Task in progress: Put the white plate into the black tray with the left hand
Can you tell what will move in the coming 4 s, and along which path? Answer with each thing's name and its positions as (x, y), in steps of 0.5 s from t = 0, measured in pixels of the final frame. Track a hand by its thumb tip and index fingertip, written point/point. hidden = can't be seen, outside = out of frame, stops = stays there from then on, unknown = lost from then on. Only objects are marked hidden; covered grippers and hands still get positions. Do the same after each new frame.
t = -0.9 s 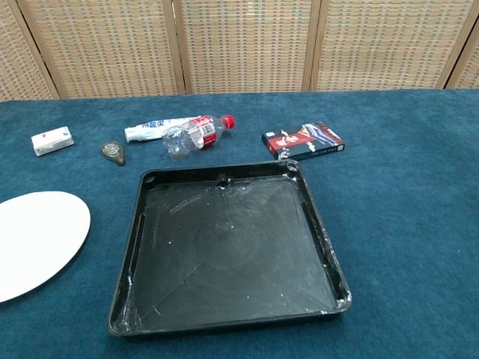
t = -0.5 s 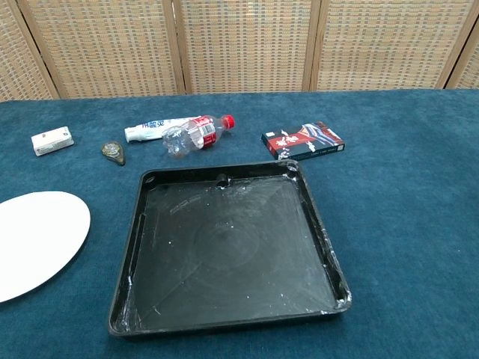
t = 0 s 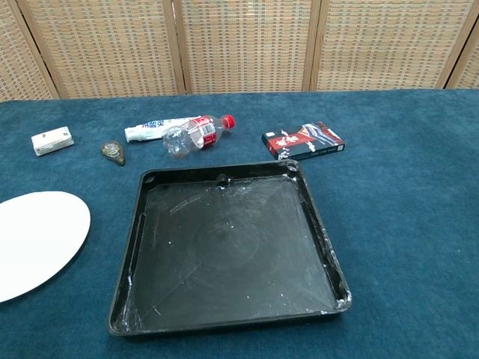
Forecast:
white plate: (18, 248) (18, 248) (18, 246) (27, 231) (36, 202) (55, 154) (170, 135) (255, 189) (247, 217)
left robot hand: outside outside (0, 262)/(9, 241) (0, 255)/(9, 243) outside outside (144, 99)/(157, 93) (210, 157)/(222, 155) (195, 223)/(245, 156)

